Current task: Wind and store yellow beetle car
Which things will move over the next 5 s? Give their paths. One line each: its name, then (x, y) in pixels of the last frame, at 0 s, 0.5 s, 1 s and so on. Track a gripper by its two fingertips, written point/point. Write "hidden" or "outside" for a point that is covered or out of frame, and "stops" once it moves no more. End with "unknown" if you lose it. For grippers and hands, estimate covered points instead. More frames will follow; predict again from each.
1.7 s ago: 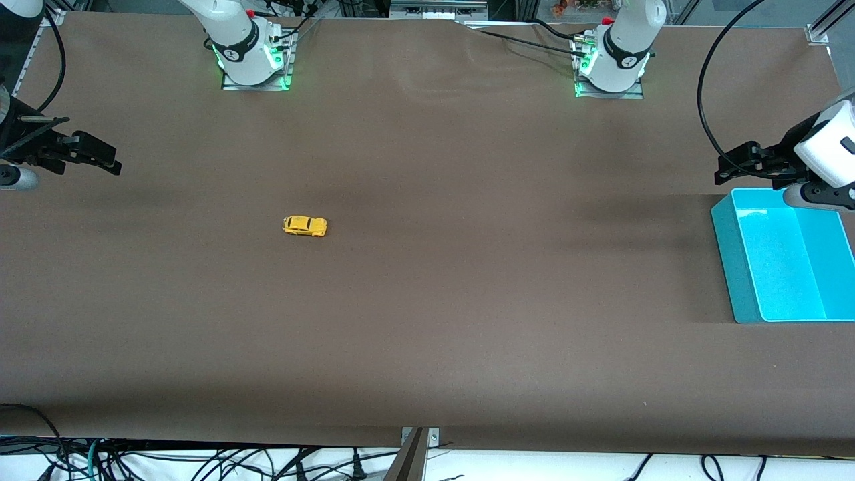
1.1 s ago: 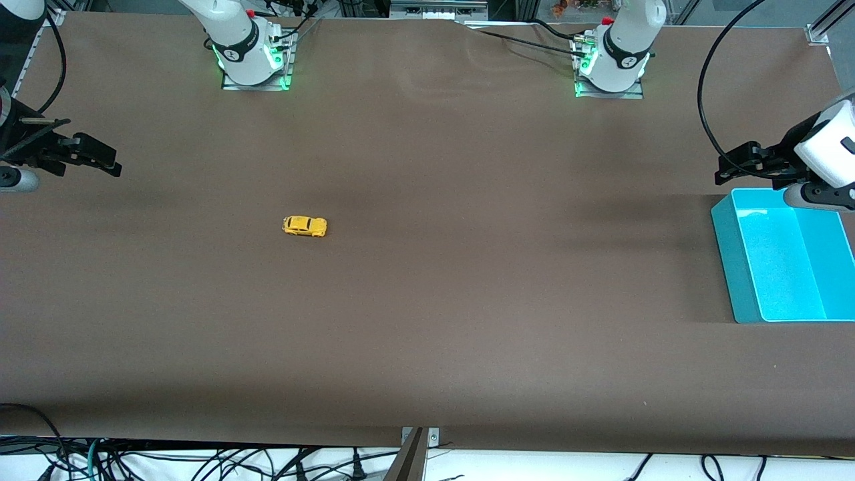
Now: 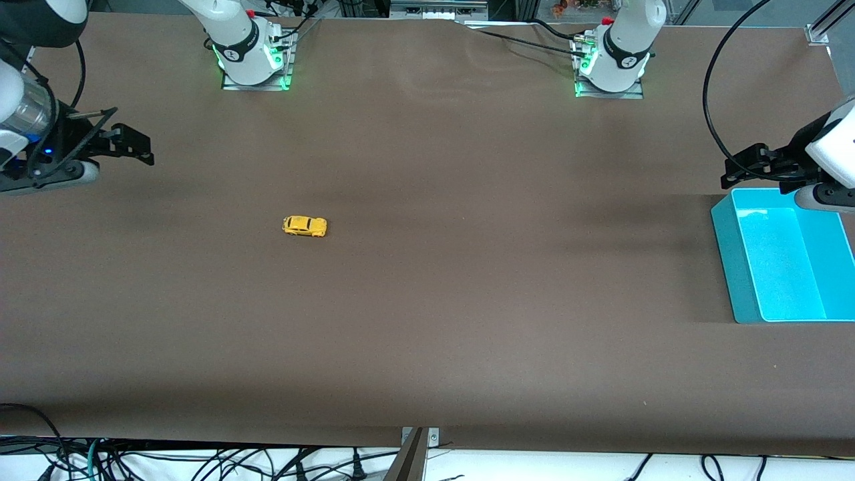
yellow beetle toy car: (305, 227) (305, 227) (305, 227) (305, 227) (305, 227) (305, 227) (305, 227) (304, 227) (301, 226) (272, 228) (241, 229)
robot's left gripper: (725, 182)/(779, 187) (725, 184)/(778, 189) (725, 184)/(778, 189) (723, 186)/(776, 191) (721, 187)/(774, 192) (710, 198)/(761, 203) (692, 216)/(741, 223) (668, 220)/(714, 234) (659, 214)/(699, 239) (659, 207)/(689, 241) (664, 205)/(682, 247)
robot's right gripper: (100, 169)/(149, 161) (164, 176)/(206, 153) (224, 203)/(253, 170) (271, 230)/(283, 195) (297, 228)/(305, 194) (305, 235)/(310, 203) (301, 238)/(307, 207) (303, 234)/(305, 218) (300, 234)/(302, 219) (268, 237)/(269, 221) (236, 239)/(237, 223)

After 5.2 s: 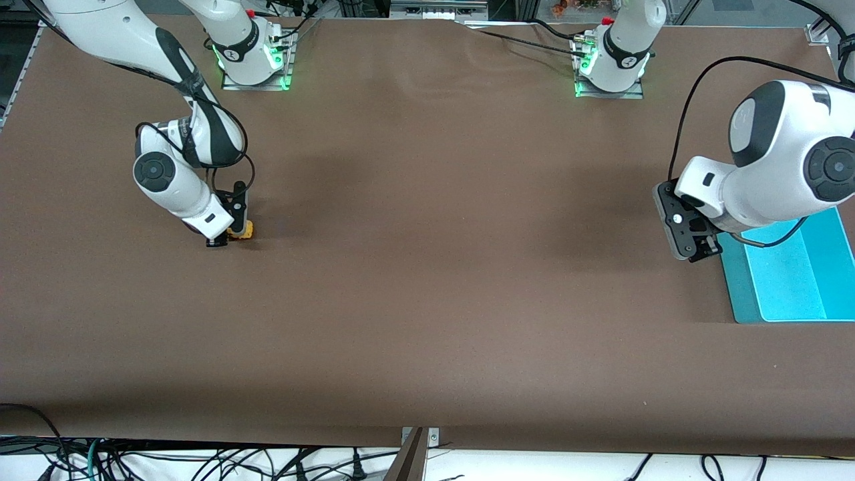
yellow beetle toy car: (231, 230) (223, 230) (220, 230) (258, 232) (326, 237) (527, 252) (679, 260) (698, 261) stops
robot's left gripper: (663, 204)/(677, 246) (662, 213)/(671, 255) (661, 212)/(665, 252) (664, 212)/(664, 252) (672, 213)/(674, 253) (685, 215)/(689, 255) (685, 225)/(688, 264) (702, 231)/(707, 267) (699, 239)/(703, 273) stops
robot's right gripper: (229, 239)/(230, 224) (221, 239)/(221, 224) (215, 239)/(216, 224) (207, 237)/(208, 205) (197, 241)/(201, 206) (180, 246)/(200, 211) (161, 250)/(194, 220) (129, 215)/(174, 201) (85, 177)/(132, 178) (62, 184)/(110, 184) (43, 185)/(94, 186)

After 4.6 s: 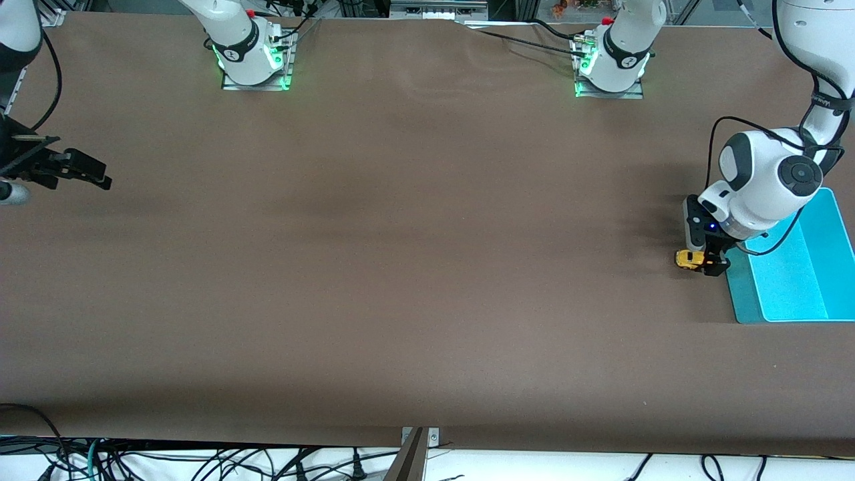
yellow beetle toy car: (697, 261) (697, 260) (697, 259) (697, 259) (716, 251) (758, 243) (780, 246) (778, 254) (773, 259) stops
robot's left gripper: (696, 237)/(700, 270) (695, 240)/(700, 272) (695, 246)/(698, 269) (696, 252)/(699, 267) (710, 244)/(712, 261) (758, 234)/(760, 253) (790, 234)/(792, 252) (775, 250)/(777, 267) (767, 251)/(769, 268) (769, 247)/(773, 276) (780, 235)/(786, 272)

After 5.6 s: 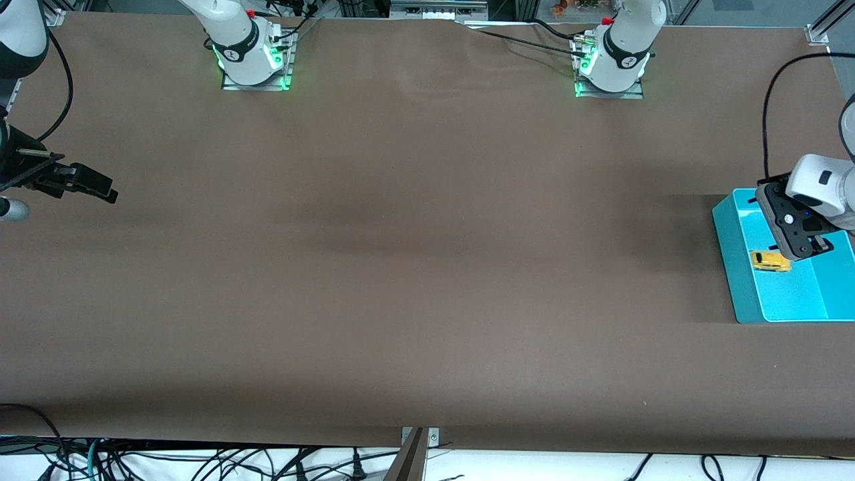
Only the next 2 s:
robot's left gripper: (754, 203)/(773, 245) (717, 198)/(756, 231) (712, 181)/(762, 199) (694, 167)/(746, 176) (700, 170)/(752, 175)

